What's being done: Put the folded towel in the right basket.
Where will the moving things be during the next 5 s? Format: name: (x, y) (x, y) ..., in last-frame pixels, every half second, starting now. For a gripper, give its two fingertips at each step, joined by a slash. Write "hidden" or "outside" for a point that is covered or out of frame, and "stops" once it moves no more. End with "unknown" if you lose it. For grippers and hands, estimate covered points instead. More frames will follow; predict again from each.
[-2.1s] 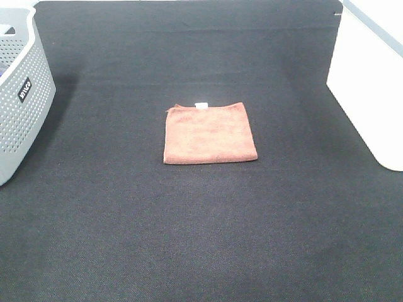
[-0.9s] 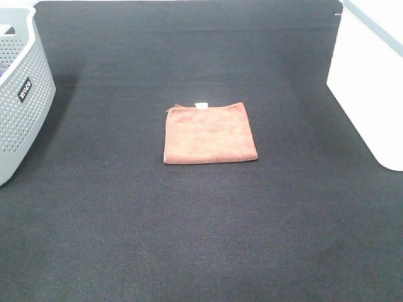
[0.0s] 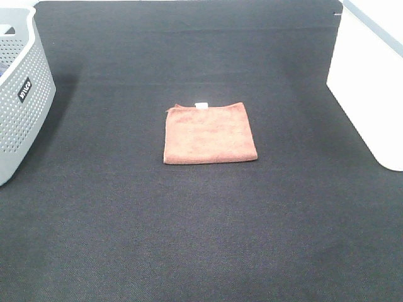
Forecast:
black robot gripper: outside outside outside outside outside outside outside (317, 81)/(358, 93) (272, 97)/(311, 104) (243, 100)/(275, 111) (230, 113)/(259, 124)

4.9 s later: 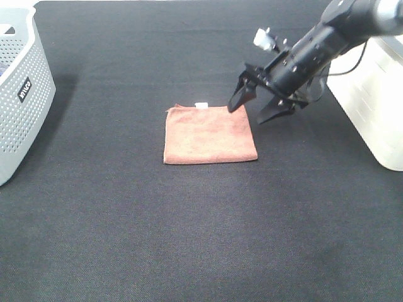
folded orange towel: (210, 134) (210, 134) (209, 135) (215, 125) (246, 86) (284, 36) (344, 12) (390, 17) (389, 25) hidden hidden
black robot gripper: (230, 111)/(259, 123) (230, 123)/(259, 133) (232, 136)/(239, 136) (233, 112)/(237, 110) (248, 58)/(251, 57) (283, 13)/(286, 12) outside outside outside outside outside

